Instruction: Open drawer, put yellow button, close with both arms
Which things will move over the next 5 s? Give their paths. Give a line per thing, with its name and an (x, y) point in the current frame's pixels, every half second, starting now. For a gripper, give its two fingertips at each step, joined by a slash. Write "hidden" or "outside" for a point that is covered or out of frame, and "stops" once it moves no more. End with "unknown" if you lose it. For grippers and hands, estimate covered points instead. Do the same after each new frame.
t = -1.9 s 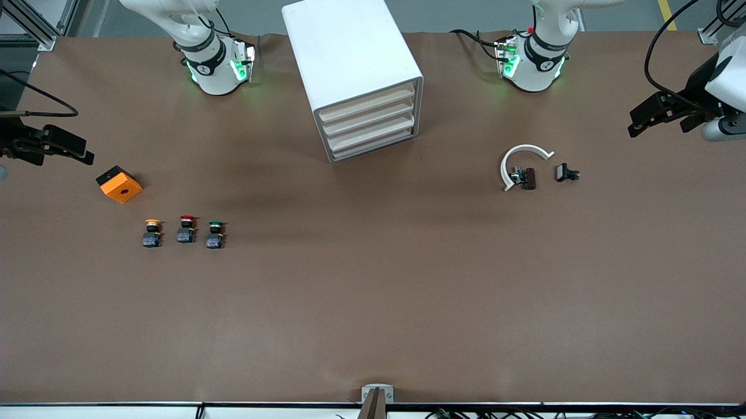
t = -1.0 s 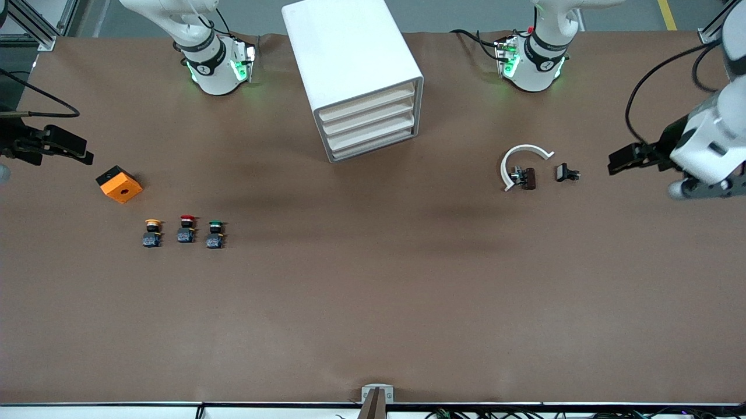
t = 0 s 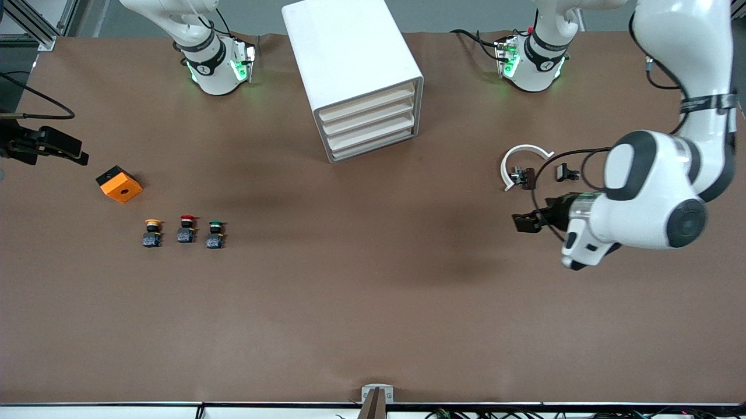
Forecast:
yellow push button: (152, 233) (152, 233) (152, 233) (152, 233) (152, 233) (152, 233) (149, 233) (138, 221) (134, 201) (168, 177) (235, 148)
white cabinet drawer: (356, 66) (356, 66) (356, 66) (356, 66) (356, 66) (356, 66) (356, 66) (356, 66) (356, 66) (360, 78) (370, 105)
robot's left gripper: (513, 218)/(544, 203) (480, 229)/(501, 201) (431, 215)/(435, 182) (420, 164)/(425, 136) (397, 142)/(399, 116) (382, 127)/(382, 103) (380, 126)/(380, 102) (373, 118)/(373, 97) (369, 110)/(369, 104) (373, 118)/(373, 115) (391, 150)/(391, 146)
robot's right gripper: (38, 160)/(85, 161) (54, 186)/(98, 188) (100, 225)/(136, 224) (124, 237)/(156, 234) (134, 241)/(165, 238) (140, 242)/(159, 239) (142, 245)/(155, 243) (126, 229)/(141, 227) (125, 212)/(141, 210) (147, 188)/(166, 188) (217, 156)/(234, 160)

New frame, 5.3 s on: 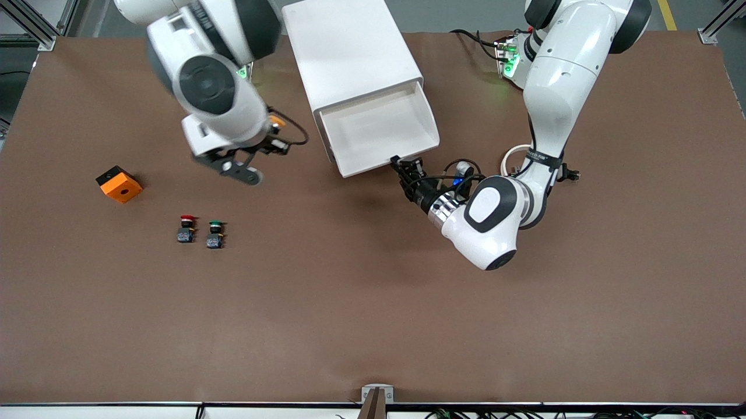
yellow push button: (273, 133) (342, 134) (370, 138) (383, 143) (383, 145) (382, 145) (378, 135) (373, 123) hidden hidden hidden
white cabinet drawer: (375, 120) (379, 129) (380, 132) (380, 132) (380, 132) (380, 132) (376, 121) (371, 109) (360, 81) (356, 66) (356, 66)
robot's left gripper: (392, 162)/(392, 158) (402, 189)/(403, 172) (426, 218)/(433, 186) (446, 242)/(462, 212) (436, 231)/(462, 208) (402, 211)/(433, 193) (378, 188)/(409, 174) (367, 162)/(399, 152) (354, 139)/(386, 133) (346, 126)/(378, 122) (352, 145)/(385, 138)
robot's right gripper: (258, 140)/(274, 147) (334, 127)/(345, 139) (368, 143)/(376, 155) (371, 138)/(386, 159) (286, 106)/(314, 137) (150, 114)/(190, 127) (70, 141)/(113, 145) (57, 139)/(102, 143) stops

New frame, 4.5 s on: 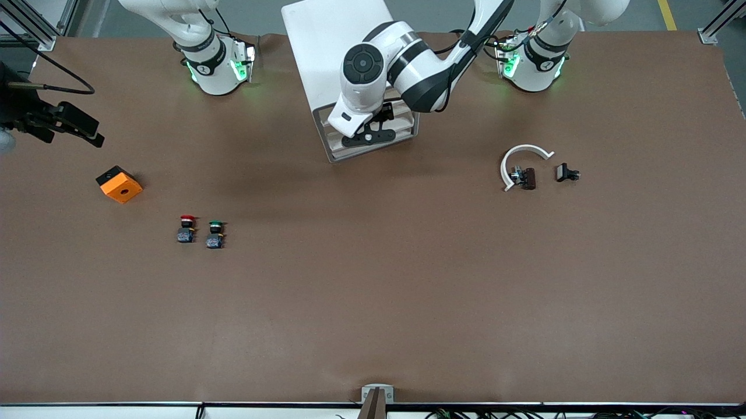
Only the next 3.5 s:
robot's left gripper: (346, 126)/(378, 122) (352, 146)/(385, 138) (445, 228)/(477, 212) (505, 249)/(542, 236) (564, 211)/(608, 202) (596, 167)/(646, 165) (617, 133)/(665, 131) (634, 134)/(683, 133)

